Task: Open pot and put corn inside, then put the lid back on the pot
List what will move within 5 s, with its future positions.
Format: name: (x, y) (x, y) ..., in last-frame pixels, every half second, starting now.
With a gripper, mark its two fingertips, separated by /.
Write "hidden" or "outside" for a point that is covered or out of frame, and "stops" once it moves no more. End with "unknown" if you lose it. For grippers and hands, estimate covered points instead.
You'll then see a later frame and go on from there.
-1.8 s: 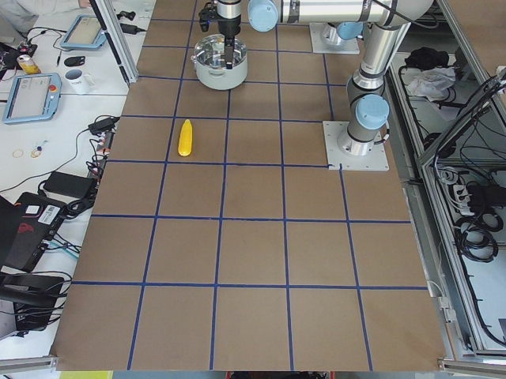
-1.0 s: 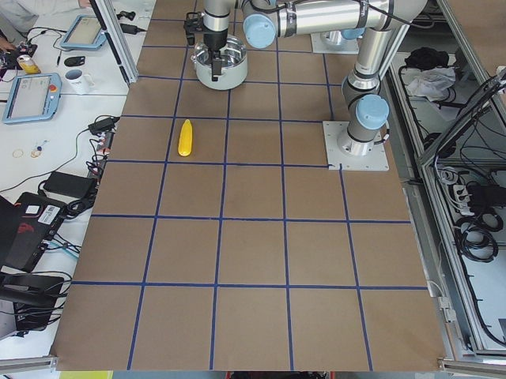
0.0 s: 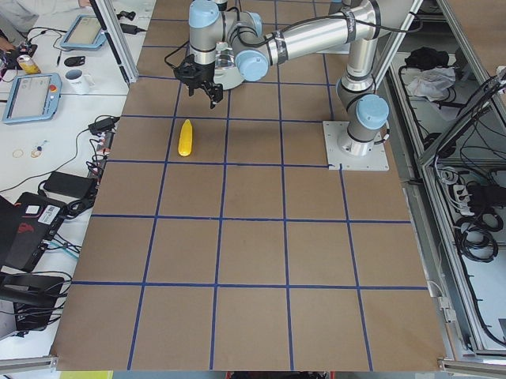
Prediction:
yellow corn cob: (185, 138) (185, 138) (185, 138) (185, 138) (185, 138) (185, 138) (184, 132) (190, 95) (196, 58) (208, 46) (213, 51)
glass pot lid: (220, 51) (220, 51) (220, 51) (220, 44) (222, 21) (223, 2) hidden hidden hidden hidden hidden
robot's left gripper: (213, 111)/(191, 102) (203, 125)/(181, 119) (198, 137)/(176, 133) (194, 138)/(173, 135) (193, 141)/(172, 137) (193, 144)/(176, 141) (189, 136)/(179, 134) (189, 107)/(179, 105) (200, 60)/(193, 58) (214, 43)/(207, 40) (217, 52)/(211, 50)
robot's right gripper: (213, 50)/(216, 39) (215, 52)/(218, 42) (217, 52)/(219, 46) (216, 48)/(218, 42) (215, 30)/(217, 24) outside outside stops

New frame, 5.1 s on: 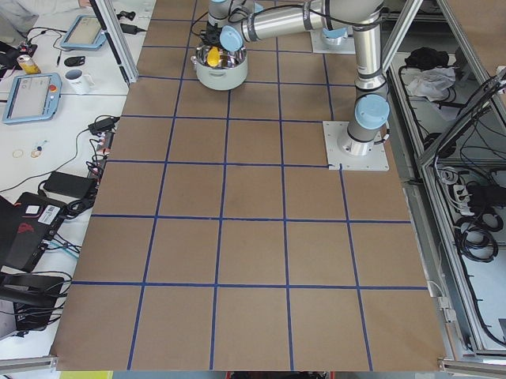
yellow corn cob: (214, 52) (216, 54) (218, 56) (220, 59) stops
glass pot lid: hidden hidden hidden hidden hidden hidden hidden hidden (221, 19) (220, 31) (219, 42)
robot's left gripper: (217, 54)/(210, 53) (219, 53)/(212, 52) (221, 57)/(215, 56) (224, 56)/(209, 53) (225, 52)/(206, 46) (219, 48)/(203, 35) (208, 66)/(196, 49) (207, 79)/(200, 64) (211, 77)/(205, 62) (216, 77)/(213, 62) (219, 77)/(216, 62)
robot's right gripper: outside outside outside outside outside outside outside outside (211, 25)/(212, 20) (213, 42)/(214, 37) (214, 45)/(216, 40)

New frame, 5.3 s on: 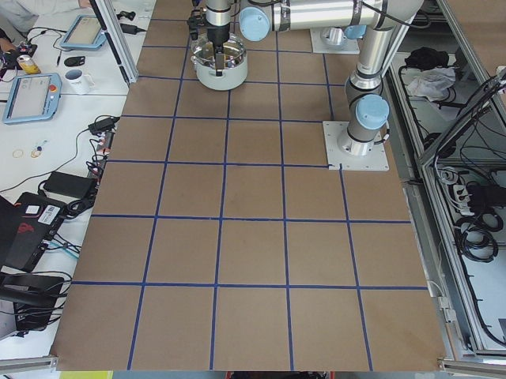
robot's right gripper: (214, 45)/(216, 40) (215, 46)/(216, 41) (216, 47)/(217, 42) (216, 48)/(218, 43) (216, 48)/(218, 43) (215, 48)/(217, 42) (216, 48)/(218, 43) (217, 51)/(219, 44) (217, 52)/(220, 44) stops

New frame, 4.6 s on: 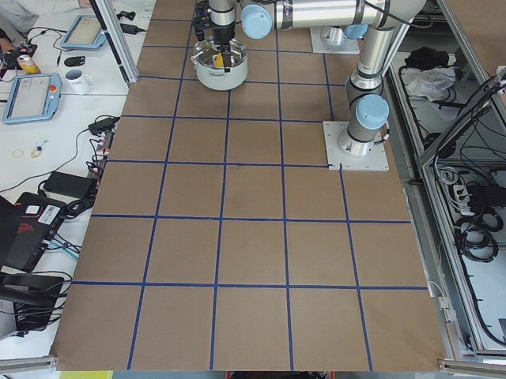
robot's left gripper: (227, 72)/(224, 56) (228, 71)/(225, 54) (228, 71)/(225, 54) (228, 71)/(225, 55) (228, 71)/(225, 55) (228, 71)/(225, 55) (228, 72)/(225, 56) (227, 72)/(225, 56) (234, 74)/(231, 59) (241, 69)/(238, 54) (241, 69)/(238, 54)
robot's right gripper: (219, 54)/(221, 46) (219, 55)/(222, 47) (218, 51)/(220, 44) (216, 49)/(218, 44) (215, 48)/(217, 42) (212, 33)/(215, 25) outside outside outside outside outside

